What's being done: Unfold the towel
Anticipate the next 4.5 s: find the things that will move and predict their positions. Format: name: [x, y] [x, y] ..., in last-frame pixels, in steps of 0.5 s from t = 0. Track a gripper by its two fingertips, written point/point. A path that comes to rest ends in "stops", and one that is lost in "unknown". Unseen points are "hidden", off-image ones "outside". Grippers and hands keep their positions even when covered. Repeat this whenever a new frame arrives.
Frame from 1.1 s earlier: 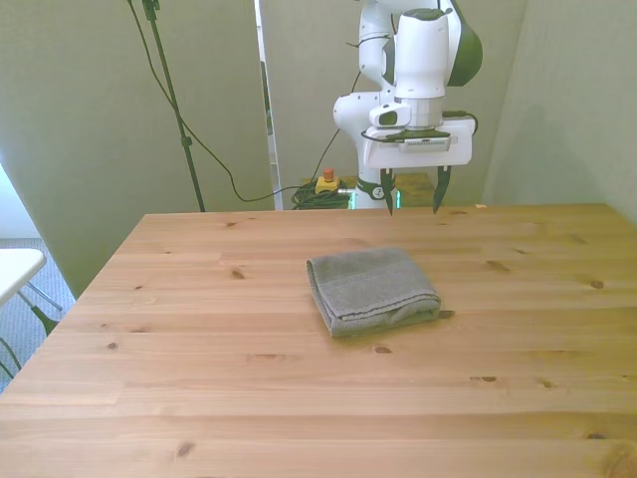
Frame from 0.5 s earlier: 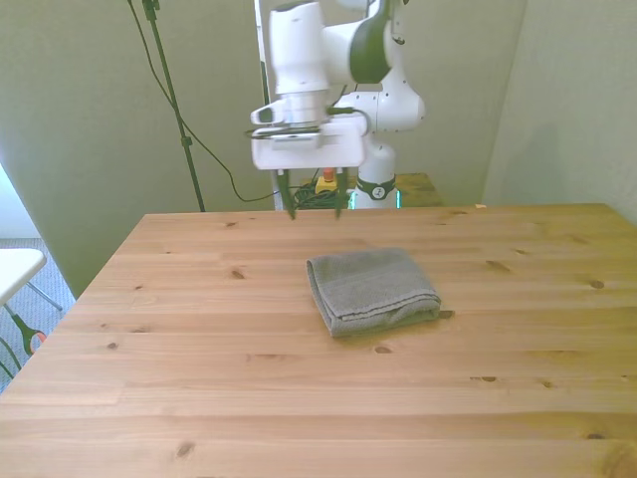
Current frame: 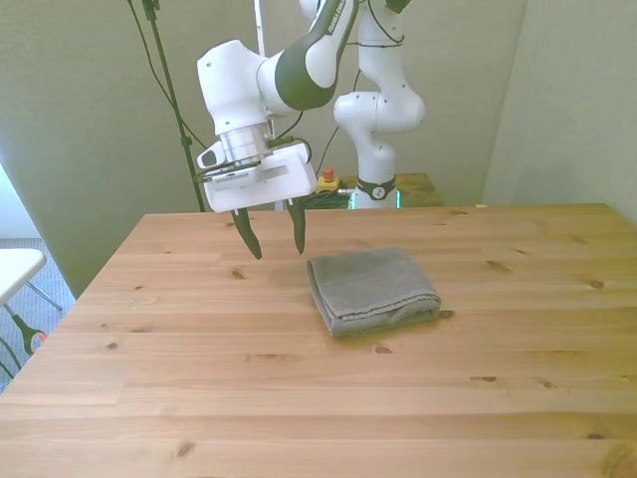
gray towel: [372, 290] [372, 290] [372, 290] [373, 290] [374, 289] [380, 286] [401, 283] [441, 289] [466, 300] [464, 300]
gripper: [261, 254]/[299, 249] [295, 264]/[331, 250] [307, 272]/[343, 257] [313, 272]/[337, 261] [323, 262]/[333, 257] [362, 239]/[362, 239] [447, 222]/[447, 222] [524, 235]/[524, 235] [543, 244]/[543, 244] [508, 252]/[517, 242]

